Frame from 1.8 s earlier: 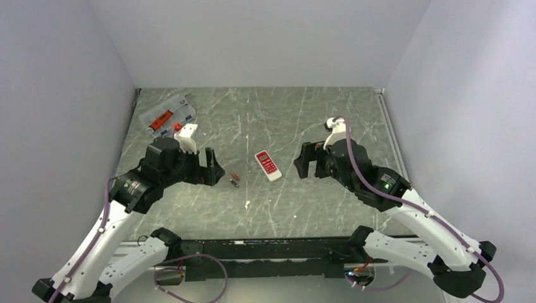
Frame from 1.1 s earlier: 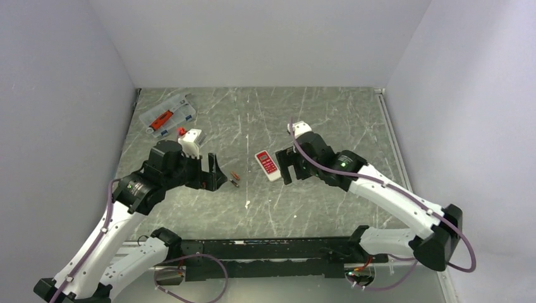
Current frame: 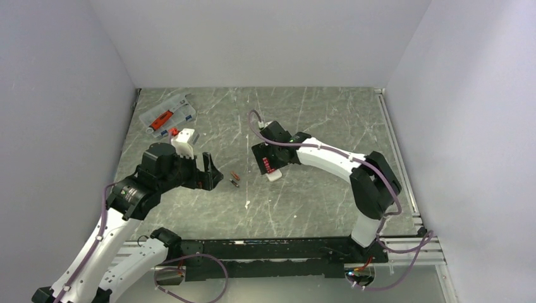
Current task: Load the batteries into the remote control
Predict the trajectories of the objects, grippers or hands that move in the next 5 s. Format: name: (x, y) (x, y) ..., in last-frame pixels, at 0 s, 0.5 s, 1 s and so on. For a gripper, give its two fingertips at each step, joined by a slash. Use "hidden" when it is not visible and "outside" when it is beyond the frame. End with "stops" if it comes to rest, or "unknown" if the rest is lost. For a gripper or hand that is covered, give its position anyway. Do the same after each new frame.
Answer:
white and red remote control: (268, 165) (268, 165) (268, 165) (269, 166) (272, 168) (273, 171) (273, 178) (271, 197) (263, 205) (261, 206) (260, 207)
robot's left gripper: (199, 171)/(222, 175) (198, 170)/(221, 173) (198, 170)/(220, 173) (198, 170)/(221, 173) (199, 171)/(222, 174) (205, 172)/(226, 176) (218, 170)/(236, 178) (234, 177)/(248, 194) (247, 192)/(252, 214) (250, 196)/(252, 217) (251, 203)/(251, 214)
robot's right gripper: (263, 170)/(282, 163) (260, 170)/(278, 162) (262, 173)/(279, 165) (266, 176)/(280, 171) (269, 178)/(281, 173) (272, 179)/(284, 174) (274, 189)/(285, 183) (275, 210)/(282, 204) (269, 217)/(273, 214) (266, 218)/(269, 216) (265, 218)/(268, 216)

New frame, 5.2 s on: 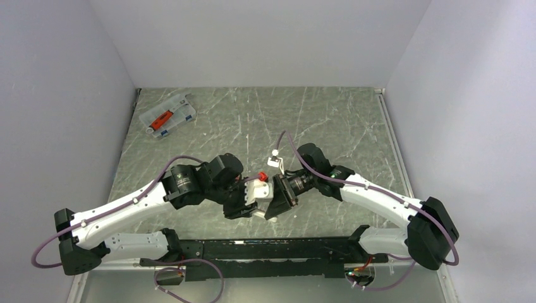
white and red remote control: (259, 208) (258, 208) (258, 208) (257, 208) (259, 210) (263, 212) (265, 212) (265, 212) (266, 212) (269, 199) (272, 186)
white battery cover: hidden hidden hidden hidden (271, 208) (275, 207) (276, 205) (276, 203) (276, 201) (280, 190) (284, 179)
robot's left gripper: (251, 205)/(251, 215) (250, 208)/(250, 215) (249, 207)/(249, 214) (249, 208)/(249, 213) (247, 211)/(247, 215) (254, 213)/(255, 217) (256, 212)/(257, 216) (259, 210)/(260, 214) (260, 210)/(261, 216) (247, 185)/(260, 204) (229, 177)/(248, 184)
robot's right gripper: (265, 217)/(268, 215) (265, 215)/(268, 213) (264, 213)/(267, 211) (264, 210)/(268, 205) (271, 203)/(276, 193) (274, 201)/(278, 188) (275, 205)/(276, 191) (273, 205)/(273, 197) (273, 204)/(273, 201) (273, 198)/(274, 195) (282, 178)/(283, 176)

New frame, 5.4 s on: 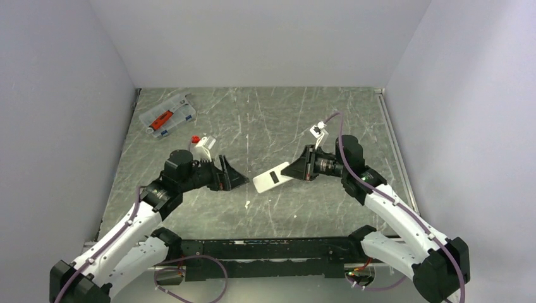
white and red remote control: (274, 177) (268, 174) (262, 172) (260, 172) (257, 172) (255, 173) (255, 175) (255, 179) stops
white battery cover: (286, 171) (282, 170) (277, 169) (275, 170) (274, 170) (272, 171) (271, 174) (271, 178) stops
robot's left gripper: (234, 178)/(248, 179) (242, 181)/(247, 177) (245, 181)/(246, 176) (244, 179)/(245, 175) (244, 177)/(244, 176) (244, 178)/(244, 178) (243, 180)/(244, 179) stops
robot's right gripper: (282, 171)/(284, 171) (279, 172)/(280, 172) (273, 169)/(273, 169) (269, 168)/(269, 169) (267, 168)/(267, 169) (268, 171)/(269, 172) (270, 178)/(276, 177) (270, 178)/(277, 177) (269, 176)/(273, 176) stops

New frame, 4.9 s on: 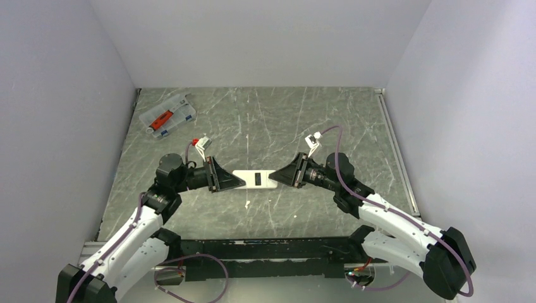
white battery cover: (271, 178) (272, 179) (273, 179) (273, 179) (273, 180) (274, 180) (277, 181) (279, 182) (284, 186) (291, 194) (297, 196)
robot's right gripper: (269, 176)/(271, 176) (270, 176)/(272, 176) (270, 176)/(273, 176) (271, 177)/(273, 177) (271, 177)/(274, 177) (273, 178)/(275, 178) (275, 179)/(276, 179) (278, 179)/(279, 179) (283, 185)/(283, 185) (289, 192)/(289, 192) (298, 195)/(298, 195)

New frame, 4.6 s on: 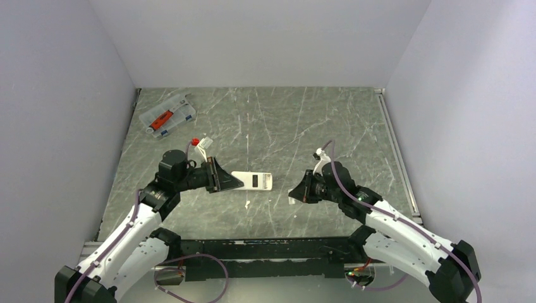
white and red remote control: (252, 181) (252, 181) (252, 181) (252, 181) (252, 181) (252, 183) (255, 185) (258, 187) (256, 187) (250, 187) (248, 193)
white battery cover: (293, 196) (299, 196) (302, 196) stops
robot's left gripper: (241, 183)/(242, 183) (241, 184)/(242, 183) (241, 184)/(242, 184) (241, 184)/(242, 184) (241, 184)/(242, 184) (241, 185)/(242, 184) (244, 187)/(245, 187) (246, 189)/(247, 188) (244, 188)/(245, 188) (240, 190)/(241, 189) (238, 197)/(239, 196)
robot's right gripper: (291, 194)/(291, 194) (299, 194)/(299, 194) (300, 190)/(301, 190) (303, 191)/(305, 192) (304, 192)/(311, 195) (308, 188)/(318, 192) (303, 176)/(314, 177) (286, 189)/(296, 178) (279, 186)/(292, 175) (274, 178)/(288, 175) (274, 178)/(289, 177)

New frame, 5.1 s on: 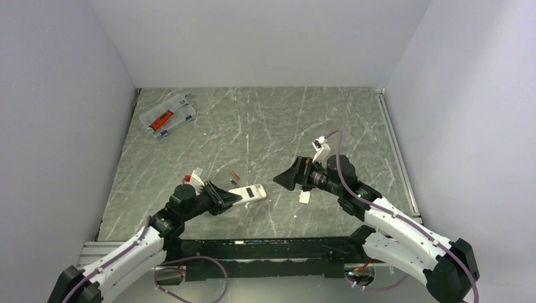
white and red remote control: (248, 194) (251, 199) (249, 203) (249, 206) (248, 207) (248, 207) (249, 207) (253, 205) stops
robot's left gripper: (239, 199)/(240, 197) (244, 202)/(245, 200) (240, 208)/(244, 202) (235, 215)/(245, 205) (230, 215)/(247, 204) (228, 210)/(247, 202) (226, 208)/(246, 202) (234, 207)/(253, 203) (241, 209)/(259, 206) (235, 204)/(255, 202) (221, 192)/(243, 192)
robot's right gripper: (274, 178)/(289, 177) (278, 185)/(295, 184) (279, 189)/(296, 187) (278, 190)/(296, 189) (279, 191)/(297, 189) (280, 192)/(298, 190) (280, 192)/(298, 191) (280, 194)/(298, 192) (278, 192)/(296, 189) (275, 181)/(295, 176) (262, 166)/(277, 159)

